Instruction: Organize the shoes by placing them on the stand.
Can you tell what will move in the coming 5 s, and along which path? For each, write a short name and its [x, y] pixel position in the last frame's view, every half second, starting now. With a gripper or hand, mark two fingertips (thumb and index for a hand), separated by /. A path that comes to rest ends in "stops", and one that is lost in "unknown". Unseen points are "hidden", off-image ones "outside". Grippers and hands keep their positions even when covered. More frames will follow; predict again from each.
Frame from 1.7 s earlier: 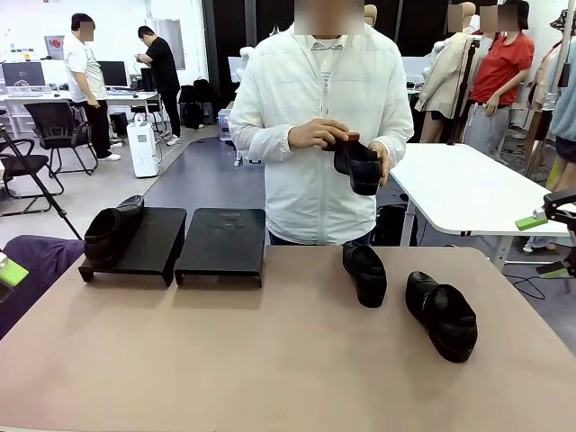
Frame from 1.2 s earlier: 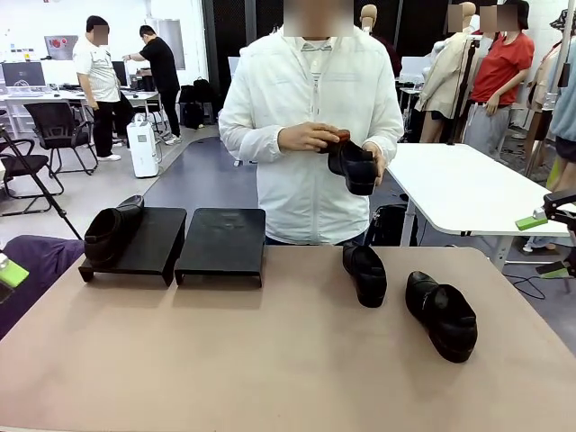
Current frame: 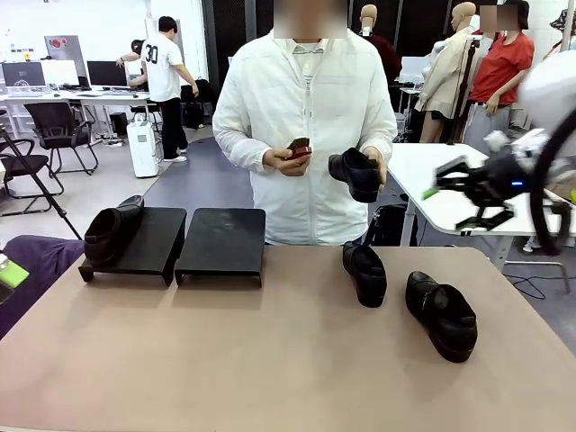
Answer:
black leather shoe: [356, 174] [418, 215] [477, 273] [500, 307] [502, 315] stops
red-brown shoe brush: [299, 149] [303, 155] [311, 161] [315, 163] [315, 162] [310, 160] [300, 171] [282, 227] hidden hidden hidden
hand on the left: [292, 153]/[310, 157] [296, 159]/[314, 163] [304, 164]/[322, 168] [307, 166]/[325, 171] [308, 165]/[326, 170] [305, 163]/[322, 167] [297, 174]/[312, 178] [280, 230]/[287, 238] outside outside [275, 247]/[270, 259]
hand on the right: [370, 158]/[383, 182] [437, 202]/[450, 216] [501, 265]/[513, 273] [526, 297]/[539, 308] [500, 271]/[505, 288] [428, 234]/[427, 248] [371, 244]/[379, 253] [359, 247]/[367, 257] [361, 246]/[369, 257] [367, 246]/[375, 257] [375, 246]/[383, 257]
robot's right gripper: [452, 228]/[423, 198] outside outside outside outside outside [432, 242]/[393, 219] [387, 238]/[350, 224] [381, 244]/[344, 238] [363, 255]/[329, 249] [366, 269]/[332, 265]

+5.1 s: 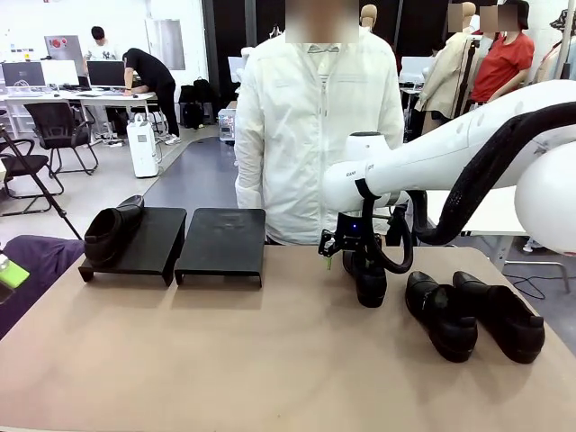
black leather shoe with strap: [365, 273] [365, 273] [364, 272] [373, 269] [399, 271] [408, 287] [340, 303] [279, 331] [265, 341] [261, 346] [260, 347]
robot's right gripper: [367, 270]/[333, 266] [361, 269]/[336, 266] [355, 268]/[347, 267] [361, 258]/[360, 258] [392, 260]/[390, 260] [398, 277]/[396, 276] [339, 285]/[337, 285] [260, 329]/[258, 329] [253, 330]/[251, 329] [255, 326]/[241, 323] [315, 281]/[280, 273]

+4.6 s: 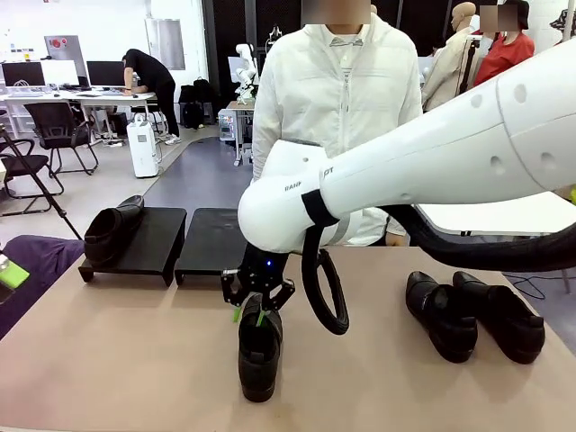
hand on the left: outside [280, 247]/[275, 260] [280, 247]/[275, 260] [281, 247]/[275, 260] [283, 247]/[277, 260] [285, 247]/[280, 260] [292, 245]/[286, 258] outside outside [286, 243]/[280, 257] [285, 243]/[280, 257]
robot's left gripper: [20, 283]/[8, 296] [20, 283]/[8, 296] [20, 283]/[8, 296] [20, 283]/[8, 296] [20, 283]/[8, 296] [37, 280]/[17, 296] [266, 344]/[220, 341] [293, 344]/[246, 340] [246, 312]/[203, 305] [249, 341]/[207, 337] [265, 341]/[224, 342]
robot's right gripper: [256, 323]/[237, 319] [351, 274]/[314, 264] [489, 263]/[467, 234] [499, 269]/[479, 235] stops

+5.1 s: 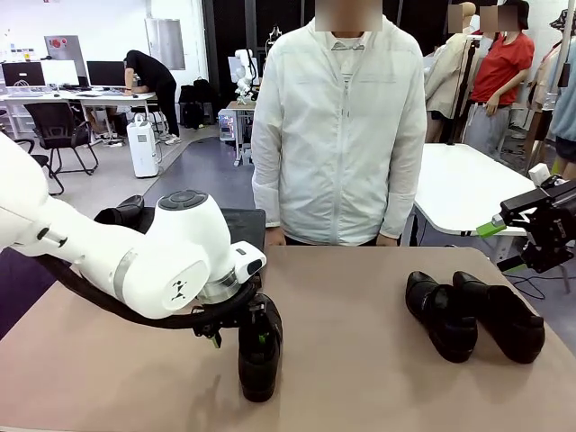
black leather shoe with strap: [260, 347] [260, 347] [259, 346] [272, 311] [244, 298] [216, 285] [171, 226] [153, 201] [155, 212] [150, 214] [147, 218]
robot's left gripper: [265, 341]/[223, 342] [254, 342]/[231, 342] [245, 340]/[243, 340] [256, 304]/[253, 304] [192, 271]/[190, 271] [193, 275]/[191, 275] [151, 216]/[149, 217] [143, 211]/[141, 211] [143, 217]/[141, 217] [136, 212]/[134, 212] [133, 223]/[132, 223]

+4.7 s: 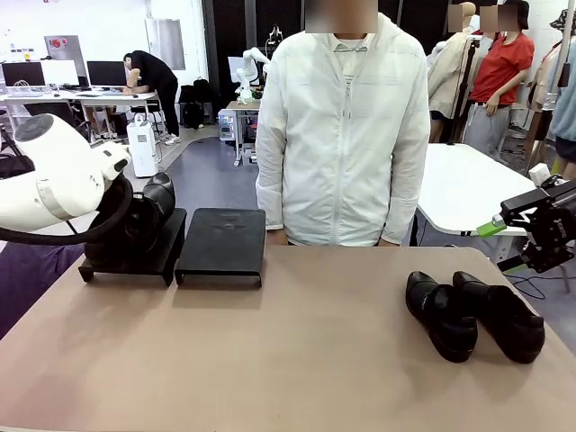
black leather shoe with strap: [148, 213] [147, 221] [149, 230] stops
robot's left gripper: [136, 214]/[134, 215] [133, 223]/[132, 224] [144, 223]/[130, 224] [153, 206]/[125, 208] [146, 175]/[116, 176] [68, 184]/[38, 199] [6, 212]/outside [2, 193]/outside stops
robot's right gripper: [500, 268]/[481, 234] [500, 268]/[481, 234] [500, 268]/[481, 234] [500, 268]/[481, 234] [500, 269]/[481, 234] [500, 269]/[481, 234] [500, 268]/[481, 234] [500, 268]/[481, 234] [500, 268]/[481, 234] [500, 268]/[481, 234] [465, 266]/[433, 250]

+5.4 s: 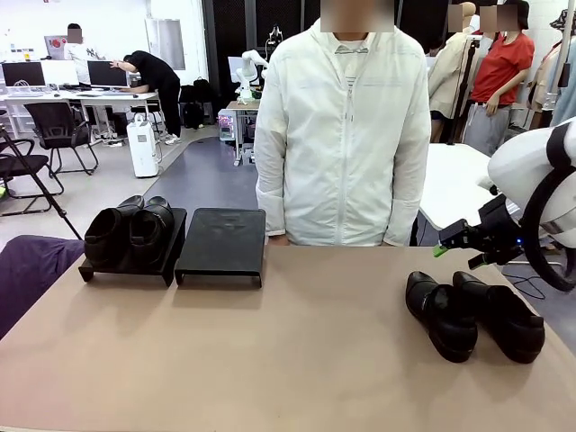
black leather shoe: [442, 315] [442, 315] [442, 315] [442, 315] [440, 315] [437, 316] [434, 306] [438, 283] [472, 292] [457, 301] [427, 309]
robot's right gripper: [471, 266]/[438, 252] [520, 291]/[478, 284] [502, 304]/[460, 297] [487, 324]/[445, 317] [474, 324]/[440, 315] [461, 322]/[448, 317] [455, 321]/[453, 320] [456, 300]/[454, 299] [507, 296]/[506, 295] [505, 303]/[504, 303] [389, 339]/[388, 339]

